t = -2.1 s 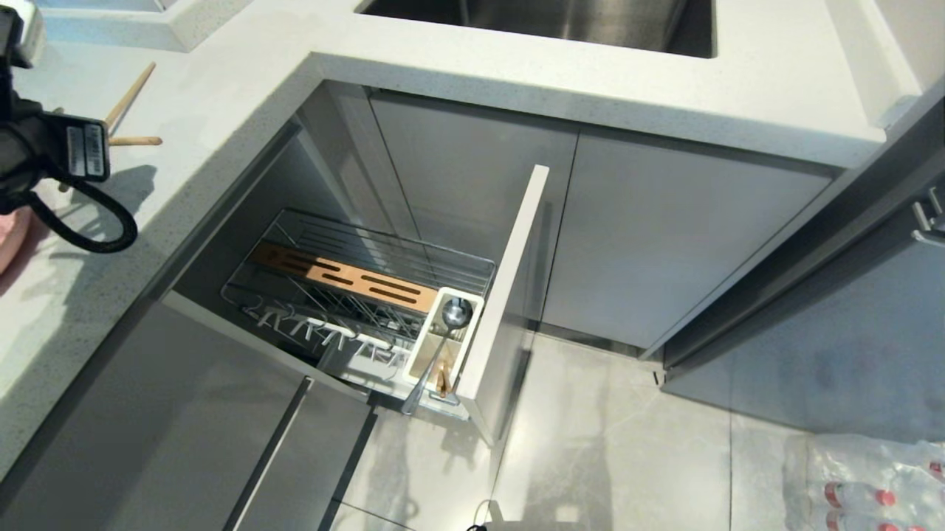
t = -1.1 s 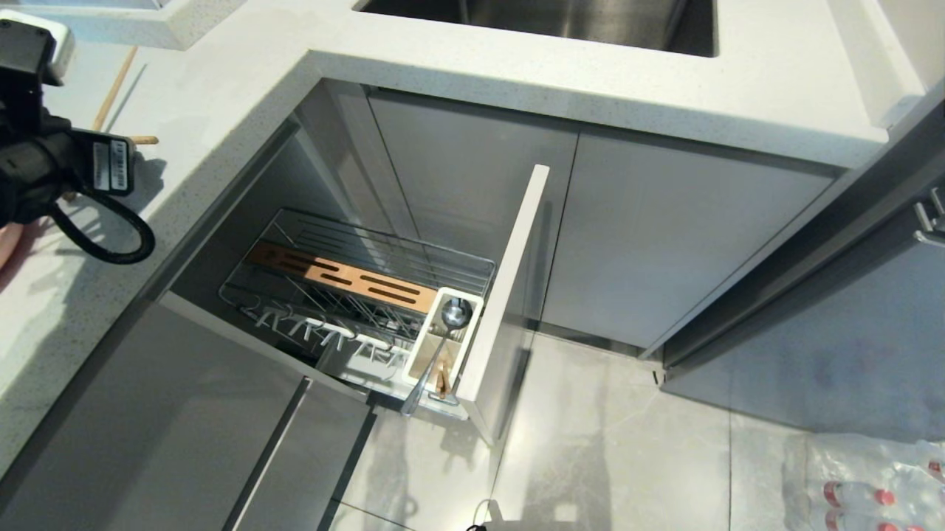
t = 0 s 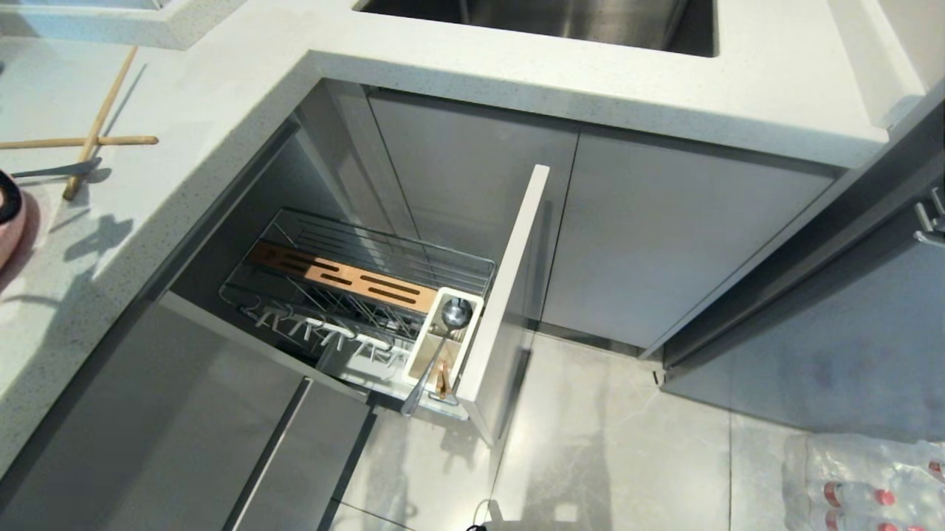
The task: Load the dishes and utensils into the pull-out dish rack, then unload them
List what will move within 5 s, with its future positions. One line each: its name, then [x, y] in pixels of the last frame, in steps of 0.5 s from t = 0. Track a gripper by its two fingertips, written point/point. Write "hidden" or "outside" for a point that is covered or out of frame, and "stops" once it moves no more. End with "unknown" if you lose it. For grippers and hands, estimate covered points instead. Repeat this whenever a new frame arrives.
pull-out dish rack drawer: [396, 307] [396, 307] [396, 307] [396, 307] [396, 307] [396, 307] [396, 307] [389, 305] [369, 298] [348, 291] [330, 282]
robot's left gripper: outside outside outside outside [407, 138]/[409, 136] [506, 254]/[508, 253] [531, 311]/[533, 311] [514, 313]/[516, 312] [479, 292]/[481, 292] [434, 269]/[436, 269] [387, 252]/[389, 252]

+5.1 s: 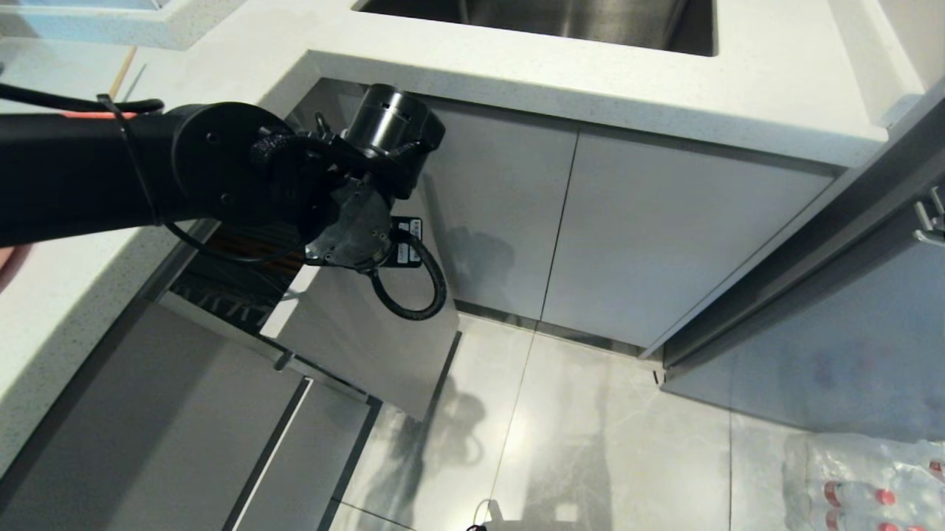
pull-out dish rack drawer: [325, 280] [308, 273] [301, 268] [296, 265] stops
robot's left gripper: [372, 245]/[374, 245] [319, 228]/[321, 228] [292, 221]/[294, 222] [293, 224]/[294, 225] [337, 229]/[339, 229] [358, 203]/[360, 203] [164, 81]/[166, 80] outside outside outside outside

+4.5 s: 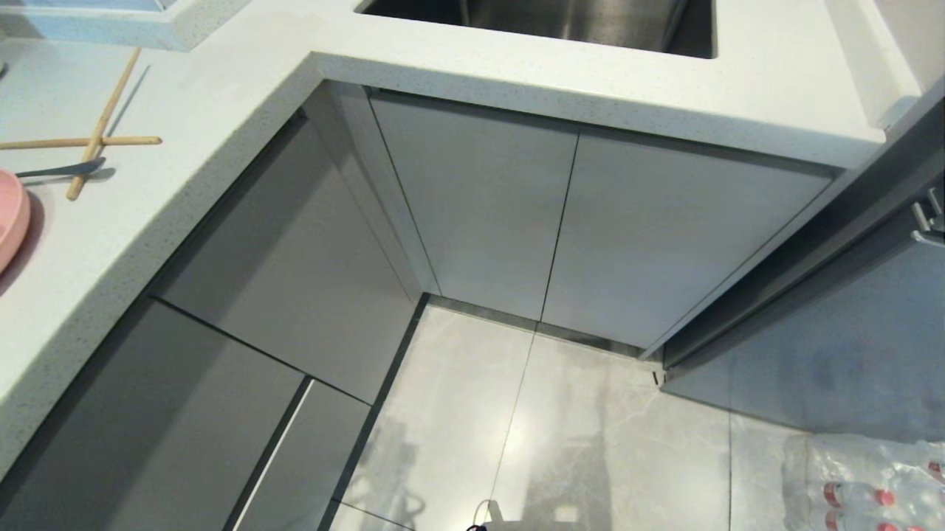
pull-out dish rack drawer: [291, 261] [292, 262] [301, 271] [320, 294] [339, 317] [354, 339] [362, 359] [370, 380] [375, 392] stops
wooden chopstick: [105, 124] [106, 125] [127, 134] [170, 164] [213, 193] [249, 220] [270, 243] [290, 265] [303, 279] stops

